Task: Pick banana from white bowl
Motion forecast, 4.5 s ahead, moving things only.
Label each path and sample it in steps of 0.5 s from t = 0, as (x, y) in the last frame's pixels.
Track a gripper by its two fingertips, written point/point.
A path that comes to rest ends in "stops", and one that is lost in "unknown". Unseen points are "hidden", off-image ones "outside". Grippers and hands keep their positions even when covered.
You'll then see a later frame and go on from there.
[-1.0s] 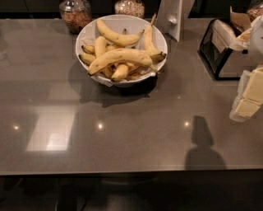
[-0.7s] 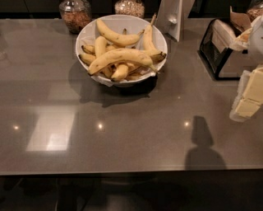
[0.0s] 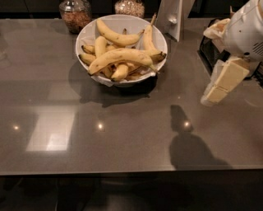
robot gripper: (206, 102)/(205, 34) (182, 86)/(179, 22) (162, 75)/(159, 12) (147, 68)/(145, 22) (139, 67)/(136, 28) (133, 70)/(129, 31) (128, 72)/(123, 35) (129, 72)/(125, 41) (131, 71)/(127, 48) (131, 66)/(127, 47)

